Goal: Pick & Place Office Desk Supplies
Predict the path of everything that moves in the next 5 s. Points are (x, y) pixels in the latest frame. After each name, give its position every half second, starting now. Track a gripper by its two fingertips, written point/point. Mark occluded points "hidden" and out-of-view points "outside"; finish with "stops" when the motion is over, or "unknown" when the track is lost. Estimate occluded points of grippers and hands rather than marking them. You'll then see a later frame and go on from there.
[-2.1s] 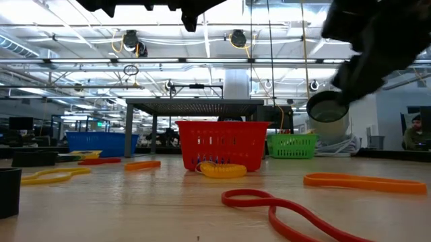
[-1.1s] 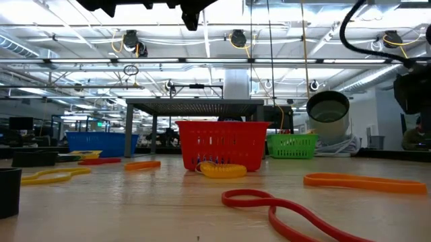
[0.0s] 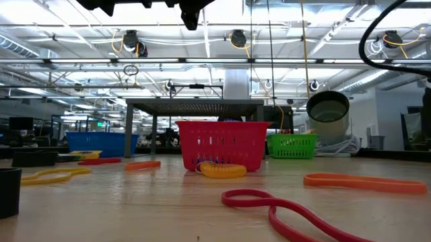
yellow and green crayon box: hidden hidden hidden (370, 109) (315, 89) (294, 93) (287, 119) (286, 126) (286, 133) (286, 138) (286, 138)
robot's left gripper: outside outside outside (228, 13)/outside (226, 16)/outside (223, 4)/outside (221, 3)/outside (220, 5)/outside (220, 5)/outside outside outside
robot's right gripper: outside outside outside (359, 66)/(359, 66) (314, 63)/(314, 63) (294, 72)/(294, 72) (290, 104)/(290, 104) (289, 116)/(289, 115) (288, 105)/(291, 107) outside outside

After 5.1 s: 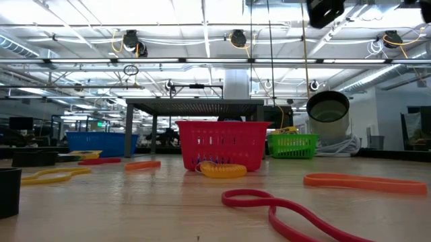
orange rubber band: (143, 165) (143, 165) (143, 165) (143, 165) (143, 165) (143, 165) (143, 165) (143, 165) (141, 165) (133, 165) (133, 165)
robot's left gripper: outside outside outside (115, 85)/(113, 66) (135, 125)/(139, 119) (139, 156)/(145, 157) (141, 150)/(148, 152) (135, 162)/(142, 164) (141, 174)/(142, 174) (145, 116)/(145, 116) (145, 70)/(145, 69)
robot's right gripper: outside outside outside outside/(261, 5) (270, 9)/(258, 37) outside/(269, 29) outside/(270, 28) outside/(271, 33) stops

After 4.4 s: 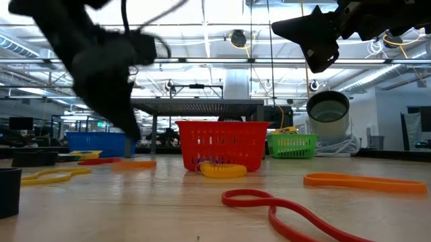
orange rubber band: (133, 165) (133, 165) (133, 165) (133, 165) (135, 165) (145, 164) (132, 139) (122, 79) (117, 72) (112, 80) (108, 88)
robot's left gripper: (142, 137)/(142, 137) (148, 68)/(148, 67) (110, 64)/(111, 62) (114, 135)/(124, 133) (121, 170)/(136, 175) (131, 179)/(140, 182) (118, 158)/(118, 158) (119, 62)/(119, 62) (96, 72)/(96, 72) (94, 81)/(95, 81) (99, 82)/(104, 84)

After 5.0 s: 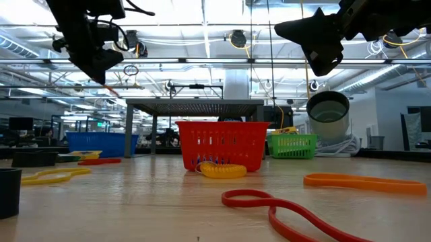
orange rubber band: (108, 88) (105, 99) (105, 111) (110, 123) hidden hidden hidden hidden hidden hidden hidden
robot's left gripper: (99, 82)/(104, 84) (94, 86)/(107, 91) (105, 102)/(112, 109) (109, 102)/(113, 108) (94, 104)/(100, 111) (92, 99)/(99, 104) (85, 71)/(89, 67) (43, 91)/(45, 83) (56, 104)/(63, 99) (58, 124)/(59, 124) (72, 131)/(72, 131)
robot's right gripper: outside/(275, 37) (293, 1)/(275, 38) (294, 3)/(276, 40) (294, 3)/(276, 40) (293, 4)/(275, 40) (292, 3)/(275, 40) outside/(275, 37) outside/(275, 37) outside/(272, 37) (272, 9)/(263, 42) (275, 5)/(265, 41)

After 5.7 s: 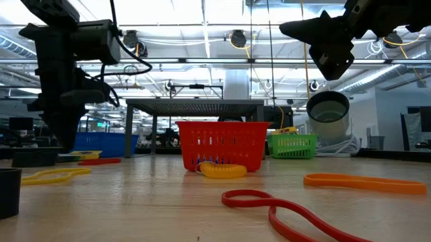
yellow and green crayon box: (69, 157) (73, 158) (75, 159) (70, 161) (67, 162) (73, 164) (78, 165) (65, 166) (48, 167) stops
red rubber band: (100, 161) (104, 162) (110, 162) (117, 164) (120, 165) (129, 166) (138, 167) (142, 167) stops
yellow rubber band: (51, 176) (51, 176) (51, 176) (51, 176) (51, 176) (52, 176) (53, 177) (46, 179) (36, 181) stops
wide black band: (35, 159) (31, 159) (24, 160) (7, 162) (3, 162) (3, 162) (2, 163) (2, 163) hidden hidden hidden
robot's left gripper: (67, 149)/(67, 149) (70, 160)/(70, 160) (65, 164)/(65, 164) (62, 156)/(62, 156) (76, 142)/(76, 142) (82, 152)/(82, 152) (80, 175)/(80, 175) (84, 148)/(83, 147) (115, 91)/(115, 91) (116, 120)/(112, 115) (94, 155)/(81, 148)
robot's right gripper: outside/(281, 35) (298, 4)/(284, 46) (277, 23)/(268, 55) (265, 28)/(258, 56) (264, 29)/(257, 56) (266, 28)/(258, 56) (261, 32)/(255, 58) (261, 32)/(255, 58) (264, 44)/(256, 64) (265, 54)/(257, 69) (266, 58)/(258, 73)

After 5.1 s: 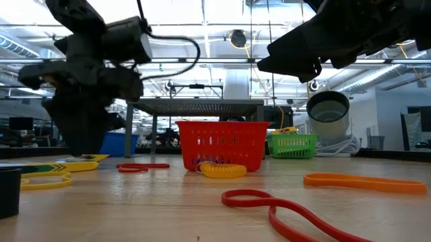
yellow and green crayon box: (48, 167) (61, 168) (99, 137) (149, 74) (201, 30) (246, 15) (265, 4) (273, 3) (278, 2) (290, 8) (303, 17)
yellow rubber band: (36, 181) (53, 180) (68, 179) (71, 178) stops
robot's left gripper: (91, 163)/(77, 157) (86, 166)/(84, 165) (106, 131)/(106, 131) (137, 36)/(137, 36) outside outside outside outside outside outside outside
robot's right gripper: (266, 58)/(258, 73) (266, 58)/(258, 73) (265, 56)/(257, 71) outside/(255, 11) outside outside outside outside outside outside (300, 33)/(301, 33)

